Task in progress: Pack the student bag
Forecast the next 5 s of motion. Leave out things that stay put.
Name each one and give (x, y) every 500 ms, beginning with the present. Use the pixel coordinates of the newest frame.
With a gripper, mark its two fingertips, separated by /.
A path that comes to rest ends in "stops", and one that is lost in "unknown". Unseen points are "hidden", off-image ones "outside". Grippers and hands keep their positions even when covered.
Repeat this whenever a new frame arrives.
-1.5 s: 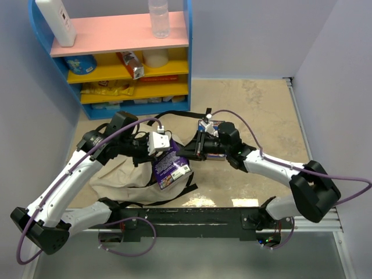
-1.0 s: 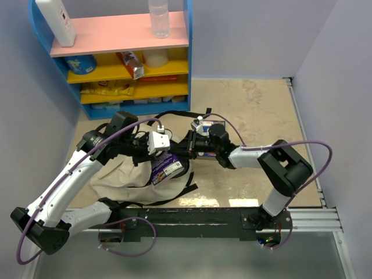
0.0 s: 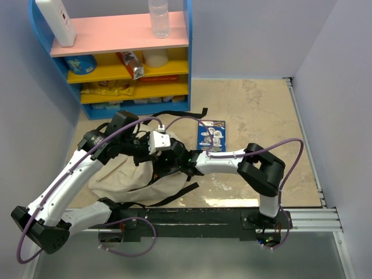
blue book: (212, 139) (212, 139) (212, 139) (206, 137) (201, 135) (202, 136) (206, 139) (207, 139) (200, 139) (187, 136) (183, 134)
robot's right gripper: (144, 169)/(150, 169) (173, 150)/(186, 153) (217, 133)/(232, 140) (215, 138)/(225, 142) (213, 135)/(214, 135) (214, 135)/(214, 135) (221, 147)/(221, 147) (213, 141)/(221, 147) (208, 138)/(216, 143) (190, 132)/(196, 136) (183, 134)/(187, 136)

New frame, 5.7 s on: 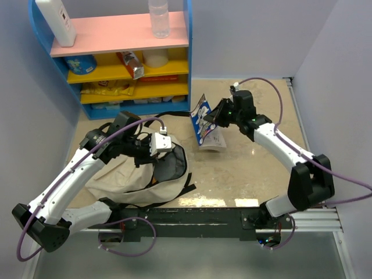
blue book: (205, 124) (193, 138) (192, 163) (175, 162) (163, 165) (156, 162) hidden (153, 167) (153, 167) hidden hidden
robot's right gripper: (204, 119)/(204, 119) (195, 132)/(195, 132) (195, 158)/(195, 158) (171, 148)/(172, 148) (157, 154)/(158, 154) (153, 153)/(153, 153) (136, 155)/(139, 156) (160, 163)/(166, 163) (169, 161)/(169, 161) (154, 171)/(154, 171) (170, 157)/(176, 157)

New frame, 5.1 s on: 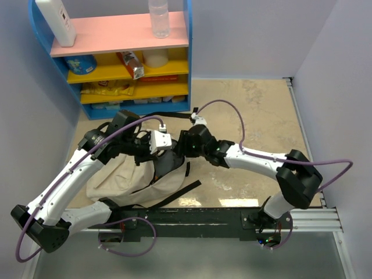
beige backpack: (137, 167) (137, 167) (139, 167) (154, 158) (166, 152) stops
robot's left gripper: (159, 157)/(159, 158) (159, 158)/(159, 158) (159, 158)/(159, 158) (166, 155)/(166, 155) (176, 155)/(176, 155) (178, 158)/(178, 158) (176, 159)/(176, 159) stops
robot's right gripper: (174, 151)/(183, 151) (173, 148)/(184, 144) (171, 142)/(171, 142) (199, 132)/(199, 132) (214, 143)/(222, 145) (195, 155)/(200, 151) (179, 171)/(182, 163) (175, 174)/(177, 165) (173, 178)/(175, 169) (174, 187)/(175, 179) (170, 186)/(171, 185)

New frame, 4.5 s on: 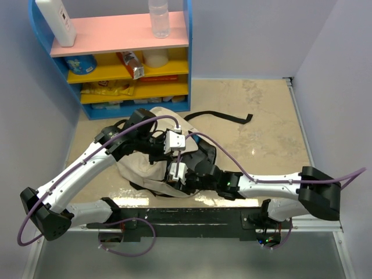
robot's left gripper: (174, 158)/(174, 159) (174, 159)/(174, 159) (173, 150)/(174, 168) (162, 150)/(165, 172) (165, 147)/(167, 171) (163, 147)/(164, 170) (160, 147)/(163, 170) stops
robot's right gripper: (173, 188)/(174, 179) (170, 186)/(170, 185) (172, 182)/(172, 182) (177, 188)/(177, 188) (181, 188)/(184, 182) (177, 189)/(182, 175) (174, 188)/(176, 175) (169, 188)/(170, 179) (171, 190)/(173, 180) (174, 201)/(175, 188) (170, 191)/(171, 186)

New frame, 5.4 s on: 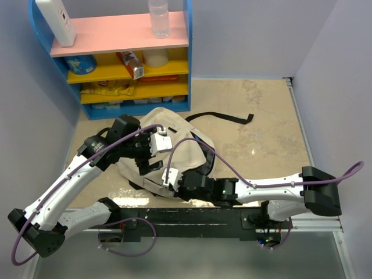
robot's left gripper: (156, 144)/(160, 168) (150, 163)/(149, 186) (166, 167)/(160, 190) (166, 176)/(162, 190) (168, 178)/(166, 183) (168, 172)/(161, 192) (180, 168)/(176, 191) (178, 180)/(178, 185) (183, 170)/(182, 187) (181, 182)/(179, 197) (183, 186)/(182, 194)
robot's right gripper: (171, 188)/(171, 188) (174, 196)/(174, 196) (177, 195)/(177, 195) (180, 196)/(180, 196) (187, 191)/(187, 191) (197, 185)/(197, 185) (192, 187)/(192, 187) stops

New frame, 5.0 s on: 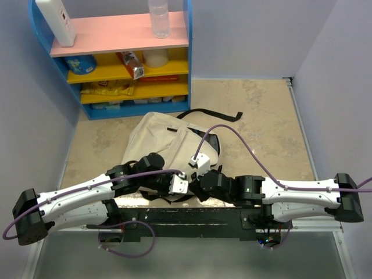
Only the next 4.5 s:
robot's left gripper: (183, 186)/(182, 194) (183, 188)/(183, 188) (183, 189)/(183, 189) (181, 192)/(181, 192) (172, 199)/(172, 199) (170, 195)/(166, 199) (197, 167)/(197, 183) (202, 163)/(207, 177) (205, 175)/(205, 175) (204, 183)/(204, 183)
robot's right gripper: (190, 188)/(190, 188) (190, 188)/(190, 188) (198, 179)/(198, 179) (205, 170)/(205, 170) (219, 153)/(219, 153) (218, 155)/(218, 155) (215, 161)/(215, 161) stops

